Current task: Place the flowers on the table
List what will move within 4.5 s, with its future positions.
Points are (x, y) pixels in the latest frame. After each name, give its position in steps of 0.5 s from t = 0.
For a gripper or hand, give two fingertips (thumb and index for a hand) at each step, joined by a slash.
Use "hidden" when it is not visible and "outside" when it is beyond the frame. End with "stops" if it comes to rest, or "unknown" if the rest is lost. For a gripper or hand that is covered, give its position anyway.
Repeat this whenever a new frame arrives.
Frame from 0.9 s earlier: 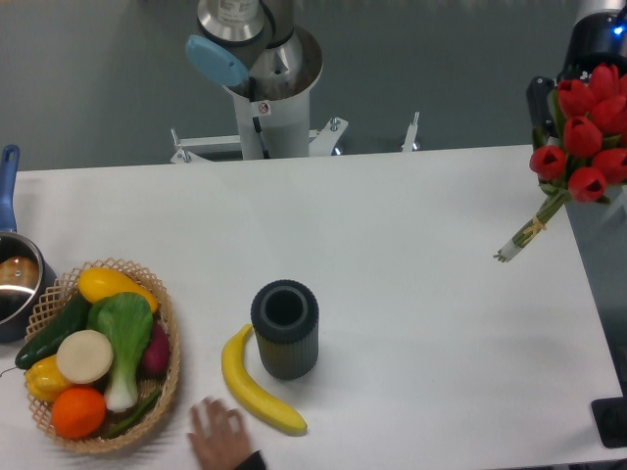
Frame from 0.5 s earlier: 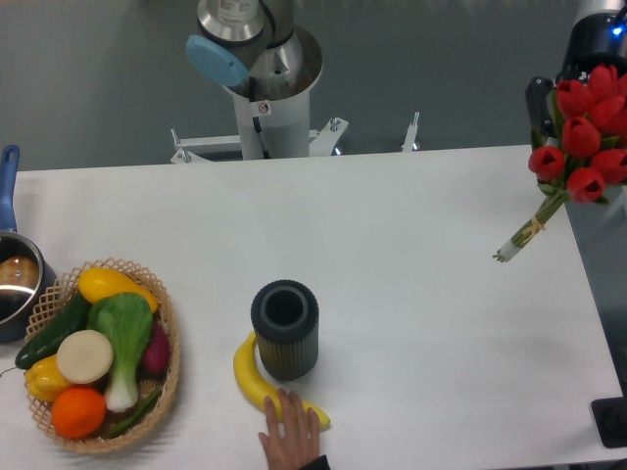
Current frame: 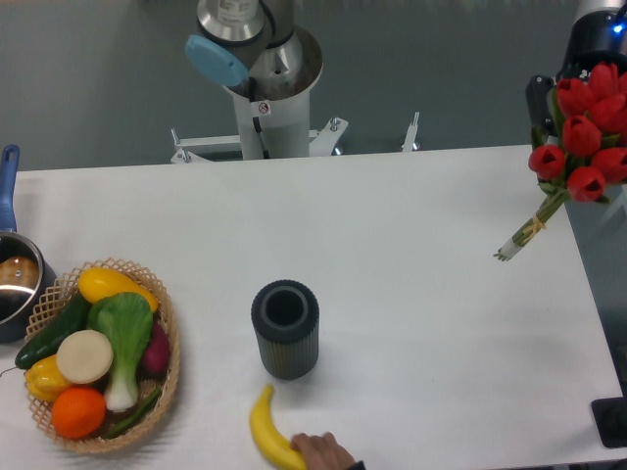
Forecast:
red tulip bouquet: (579, 152) (577, 157) (577, 182) (535, 255) (493, 313) (463, 327) (443, 339) (455, 358) (464, 371) (460, 372)
yellow banana: (278, 446) (341, 389) (308, 385) (304, 389) stops
dark ribbed cylindrical vase: (285, 329) (285, 329) (260, 322) (255, 321) stops
human hand: (292, 448)/(296, 436) (335, 415)/(346, 390) (304, 414)/(312, 387) outside outside outside outside outside outside outside
gripper: (590, 180)/(553, 170) (587, 183)/(552, 176) (581, 197)/(549, 193) (566, 234)/(538, 230) (513, 303)/(489, 295) (488, 313)/(468, 303) (465, 325)/(445, 316) (465, 335)/(436, 323) (479, 339)/(431, 320) (537, 301)/(474, 289)

